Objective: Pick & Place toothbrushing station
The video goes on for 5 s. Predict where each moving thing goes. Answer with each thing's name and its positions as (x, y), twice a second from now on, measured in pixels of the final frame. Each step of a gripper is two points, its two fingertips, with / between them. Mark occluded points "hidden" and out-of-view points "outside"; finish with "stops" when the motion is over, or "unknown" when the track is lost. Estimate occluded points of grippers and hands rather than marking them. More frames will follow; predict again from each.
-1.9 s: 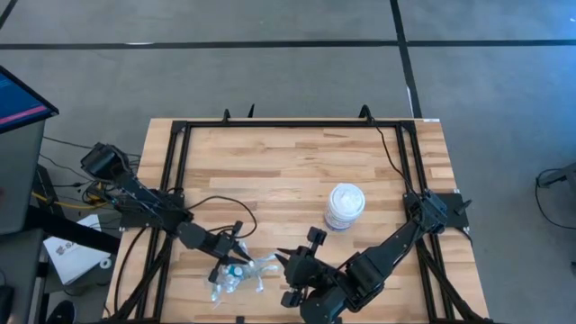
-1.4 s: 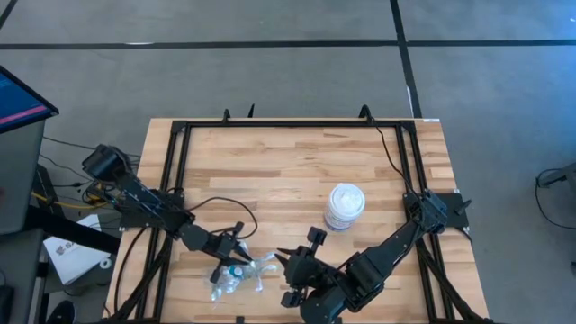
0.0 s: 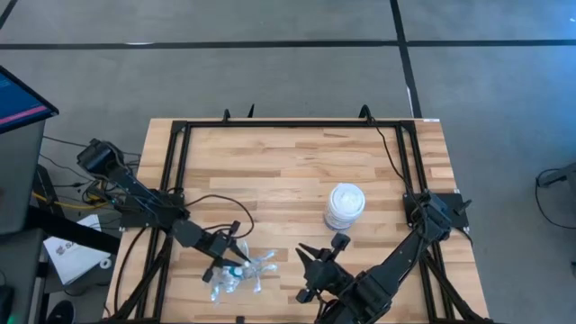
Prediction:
robot's left gripper: (250, 263)/(247, 267) (252, 258)/(246, 271) (246, 246)/(239, 261) (243, 235)/(237, 250) (245, 231)/(239, 247) (250, 220)/(246, 235) (255, 206)/(252, 221) (256, 201)/(253, 215) (257, 191)/(254, 206) (257, 186)/(255, 200) (257, 185)/(255, 200)
robot's right gripper: (297, 247)/(299, 244) (297, 247)/(299, 243) (306, 244)/(308, 241) (313, 255)/(314, 254) (350, 236)/(350, 236) (373, 214)/(373, 214) (379, 198)/(379, 198) (379, 192)/(379, 192) (383, 184)/(383, 184) (386, 200)/(386, 200) (393, 223)/(393, 223)

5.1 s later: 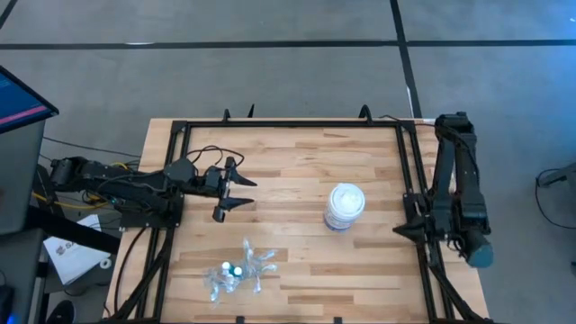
robot's left gripper: (257, 185)/(255, 200) (257, 185)/(255, 200) (257, 186)/(254, 201) (257, 189)/(253, 203) (257, 189)/(253, 203) (256, 176)/(254, 190) (242, 171)/(240, 183) stops
robot's right gripper: (395, 230)/(395, 230) (369, 252)/(369, 252) (362, 247)/(362, 247) (362, 205)/(362, 205) (359, 182)/(359, 182) (361, 171)/(361, 171) (363, 167)/(363, 167) stops

